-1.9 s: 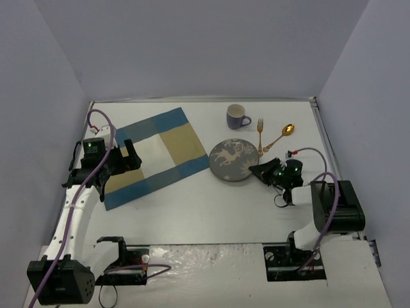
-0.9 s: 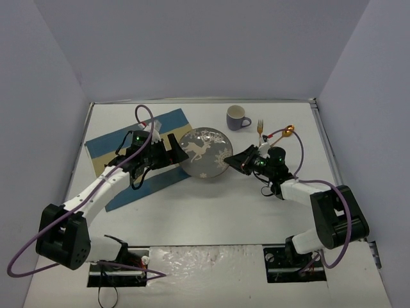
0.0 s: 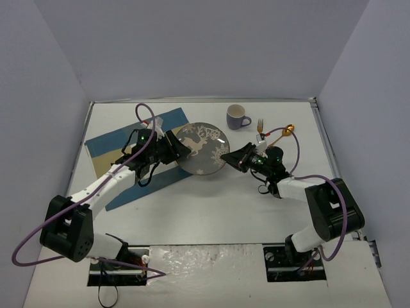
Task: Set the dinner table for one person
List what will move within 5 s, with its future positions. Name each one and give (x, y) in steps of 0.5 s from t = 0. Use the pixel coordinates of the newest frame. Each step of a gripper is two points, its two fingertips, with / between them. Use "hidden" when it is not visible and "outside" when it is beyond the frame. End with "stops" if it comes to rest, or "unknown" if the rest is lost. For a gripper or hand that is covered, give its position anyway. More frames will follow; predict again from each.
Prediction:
gray reindeer plate: (202, 149) (199, 148) (173, 149) (150, 146) (144, 142) (146, 143) (148, 146) (150, 148) stops
robot's left gripper: (184, 154)/(191, 151) (183, 154)/(185, 152) (173, 159)/(175, 158) (133, 152)/(134, 150) (131, 150)/(132, 149) (134, 151)/(134, 150) (136, 154)/(137, 153) (139, 156)/(139, 155) (139, 161)/(140, 158) (125, 164)/(133, 147) (109, 158)/(128, 145)
robot's right gripper: (221, 156)/(222, 157) (221, 157)/(221, 158) (217, 151)/(224, 159) (224, 151)/(234, 154) (228, 155)/(239, 157) (230, 156)/(241, 158) (230, 160)/(241, 161) (230, 162)/(241, 163) (232, 161)/(244, 162) (237, 164)/(252, 166) (260, 153)/(279, 159)

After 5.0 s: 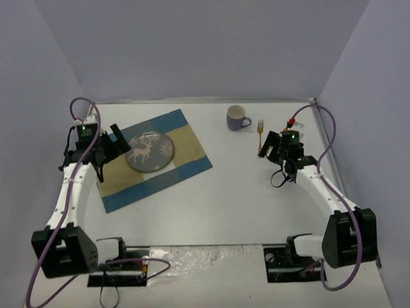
gold fork: (260, 137) (260, 137) (260, 137) (258, 138) (237, 146) (216, 154) (200, 159) (198, 159) (195, 160) stops
robot's left gripper: (109, 158)/(129, 146) (108, 167)/(131, 159) (108, 166)/(131, 158) (108, 167)/(131, 158) (118, 166)/(142, 159) (147, 160)/(166, 153) (172, 143)/(186, 139) (181, 142)/(191, 139) (188, 142)/(192, 141) (187, 142)/(191, 141) (187, 141)/(189, 141)
robot's right gripper: (262, 151)/(281, 157) (260, 137)/(273, 141) (259, 139)/(266, 140) (260, 141)/(262, 141) (254, 142)/(256, 142) (220, 157)/(221, 156) (201, 164)/(202, 163) (197, 164)/(199, 163) (195, 165)/(197, 165) stops

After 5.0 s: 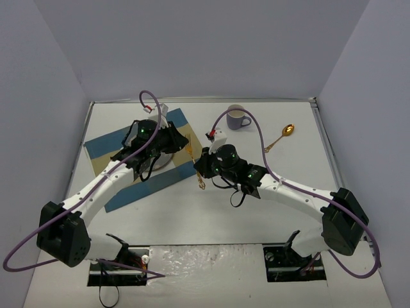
gold fork: (194, 160) (185, 160) (162, 161) (136, 171) (120, 173) (117, 173) (117, 175) stops
robot's left gripper: (187, 141)/(189, 141) (181, 144)/(182, 144) (147, 143)/(148, 144) (115, 150)/(116, 150) (108, 153)/(109, 153) (109, 151)/(109, 151) (112, 157)/(113, 157) (109, 160)/(111, 160) (93, 158)/(107, 156) (89, 171)/(111, 163) (99, 179)/(120, 171)
robot's right gripper: (194, 166)/(196, 165) (190, 168)/(201, 164) (195, 166)/(213, 158) (213, 165)/(232, 158) (215, 169)/(233, 162) (215, 171)/(233, 165) (216, 171)/(234, 165) (216, 170)/(234, 165) (217, 170)/(235, 165) (219, 171)/(238, 165) (222, 172)/(241, 166)

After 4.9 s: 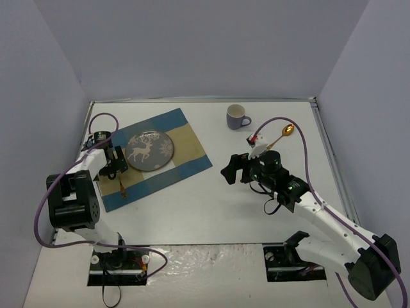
robot's left gripper: (98, 179)/(120, 172) (98, 176)/(119, 170) (98, 176)/(119, 170) (96, 177)/(117, 172) (96, 177)/(117, 172) (93, 167)/(115, 161) (95, 160)/(118, 153) (103, 165)/(127, 159) (107, 166)/(133, 163) stops
robot's right gripper: (222, 171)/(241, 166) (223, 172)/(243, 167) (224, 172)/(244, 167) (224, 173)/(244, 167) (225, 173)/(245, 168) (228, 171)/(249, 167) (250, 154)/(272, 159) (272, 146)/(289, 156) (275, 135)/(286, 143) (279, 137)/(284, 141) (283, 140)/(284, 141)

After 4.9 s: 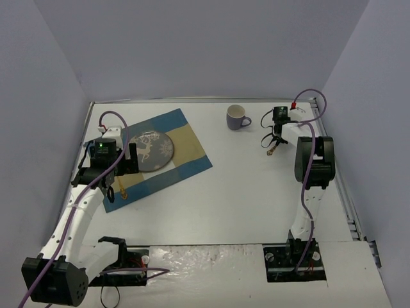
gold spoon: (282, 139) (254, 139) (225, 140) (193, 142) (185, 144) (186, 146) (187, 147) (188, 147) (191, 146) stops
robot's left gripper: (108, 165)/(133, 163) (108, 165)/(133, 163) (106, 165)/(132, 163) (97, 168)/(123, 164) (94, 173)/(121, 167) (94, 173)/(120, 167) (94, 173)/(120, 167) (94, 173)/(120, 167) (94, 173)/(120, 167) (95, 173)/(121, 167) (98, 173)/(124, 168)
robot's right gripper: (283, 139)/(284, 140) (275, 148)/(277, 148) (220, 135)/(222, 134) (189, 139)/(190, 138) (183, 142)/(184, 141) (186, 148)/(187, 147) (188, 148)/(189, 147) (189, 147)/(191, 146) (191, 146)/(192, 145) (191, 143)/(200, 138) (232, 114)/(248, 108)

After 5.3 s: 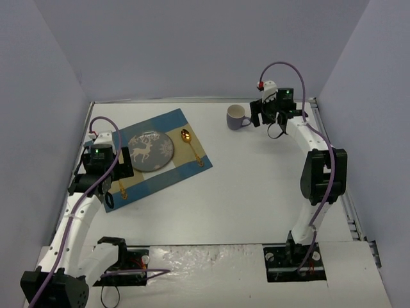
lavender mug: (237, 117) (237, 117) (237, 117) (236, 116) (226, 125) (214, 135) (201, 145) (199, 148) (198, 150) (196, 150) (192, 148)
robot's left gripper: (100, 172)/(126, 167) (101, 173)/(126, 168) (101, 173)/(126, 168) (101, 173)/(126, 168) (106, 171)/(131, 167) (145, 148)/(168, 147) (177, 134)/(196, 134) (180, 141)/(196, 141) (185, 144)/(191, 144) (187, 144)/(189, 145) (181, 143)/(182, 143)
robot's right gripper: (251, 120)/(265, 114) (246, 129)/(256, 121) (242, 128)/(249, 121) (240, 125)/(243, 122) (240, 134)/(242, 133) (223, 149)/(226, 147) (209, 155)/(211, 153) (206, 158)/(208, 155) (205, 160)/(207, 157) (205, 160)/(207, 157) (197, 164)/(210, 146)

